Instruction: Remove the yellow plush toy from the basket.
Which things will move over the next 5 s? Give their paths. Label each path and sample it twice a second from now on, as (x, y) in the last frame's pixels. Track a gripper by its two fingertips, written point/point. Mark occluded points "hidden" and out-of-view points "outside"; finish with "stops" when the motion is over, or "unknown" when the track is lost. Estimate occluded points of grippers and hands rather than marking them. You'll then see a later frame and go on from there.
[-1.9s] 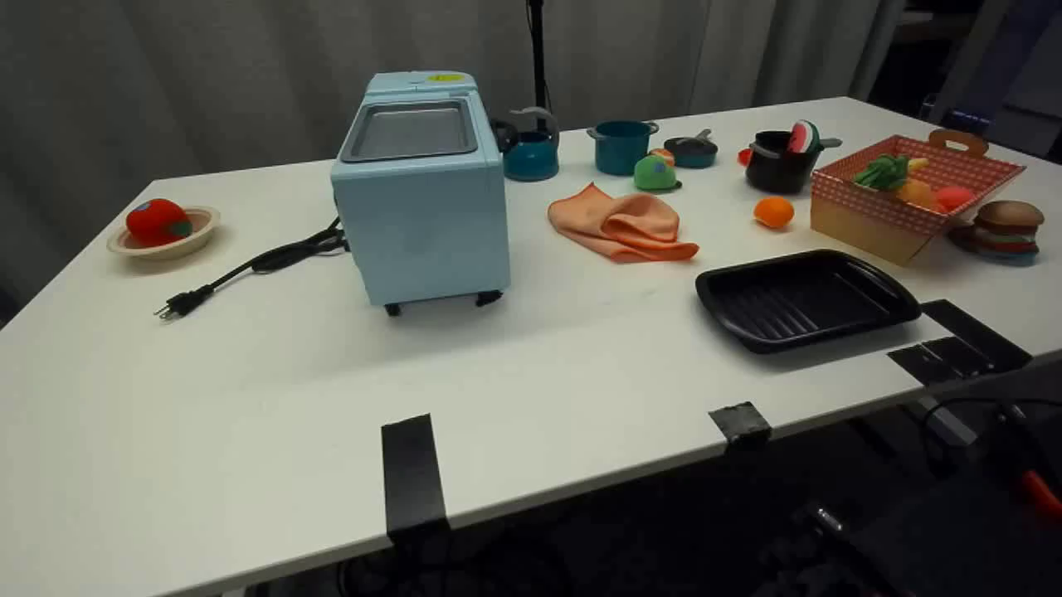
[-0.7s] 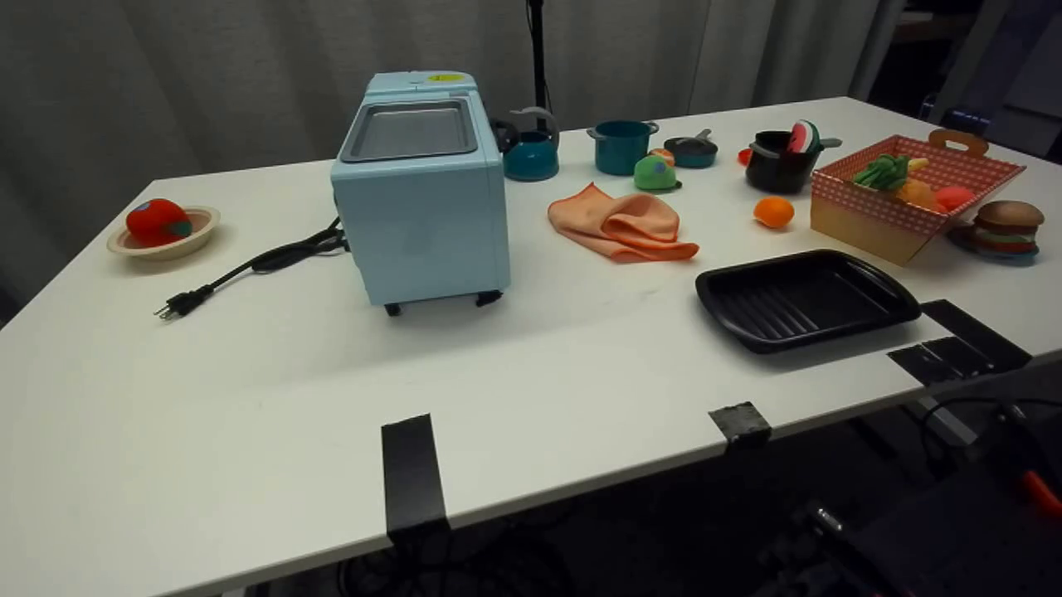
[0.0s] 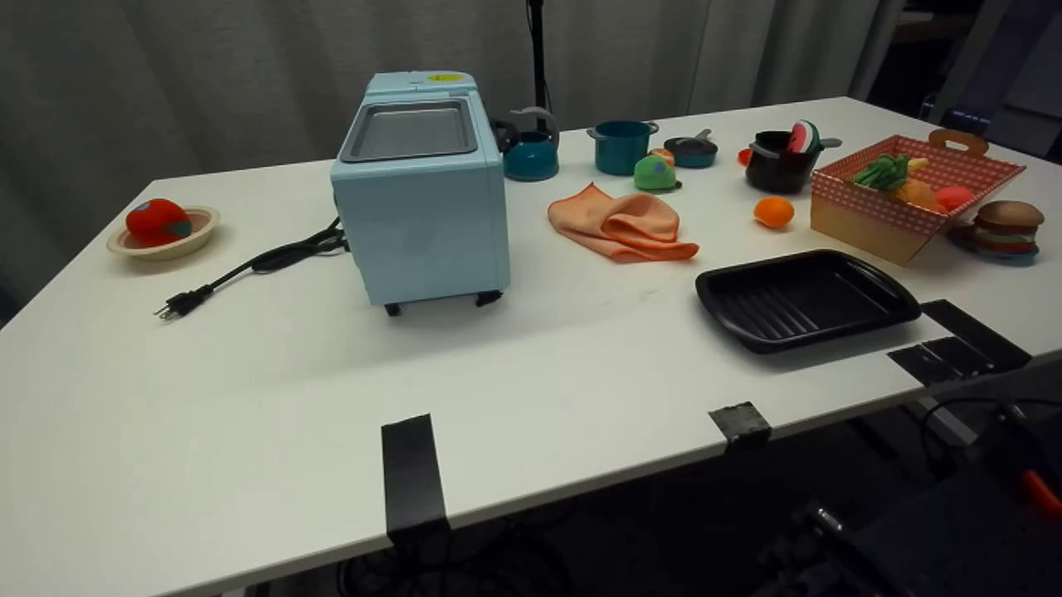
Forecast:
black robot gripper: outside outside outside outside outside outside outside outside (848, 163)/(907, 165) (849, 179)/(913, 181) (851, 190)/(917, 192)

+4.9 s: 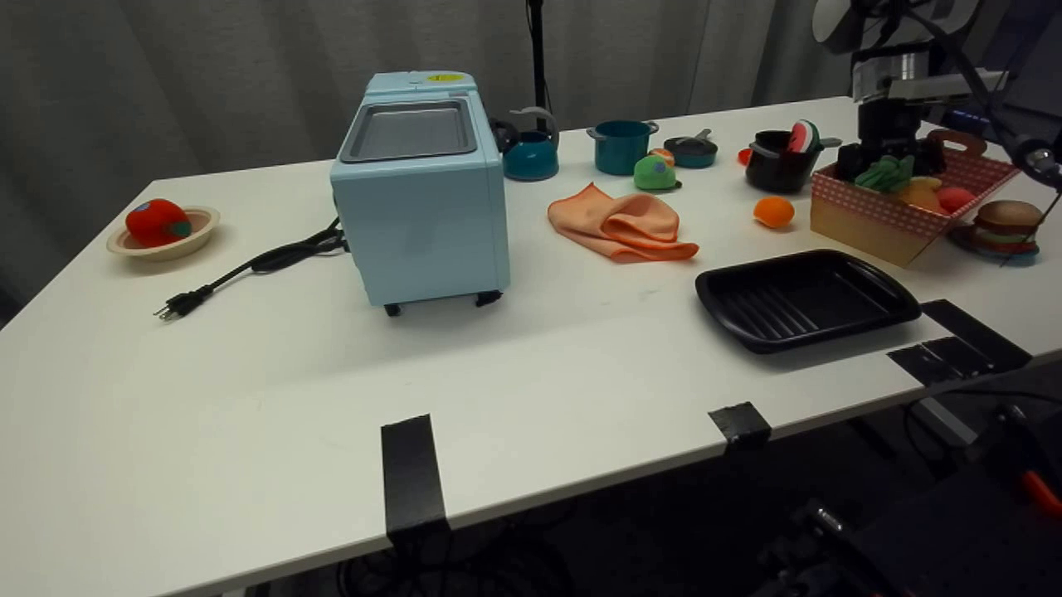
yellow plush banana: (901, 184) (902, 182) (902, 180) (907, 168) (902, 148) (879, 140) (848, 147) (822, 161) (802, 195) (787, 225) (783, 229)
black robot gripper: (850, 191)/(918, 192) (856, 187)/(916, 190) (863, 184)/(914, 187) (871, 171)/(918, 174) (866, 152)/(912, 155) (844, 147)/(887, 149) (818, 162)/(853, 157) (800, 184)/(824, 168) (788, 194)/(810, 170) (776, 194)/(800, 166) (768, 192)/(793, 164)

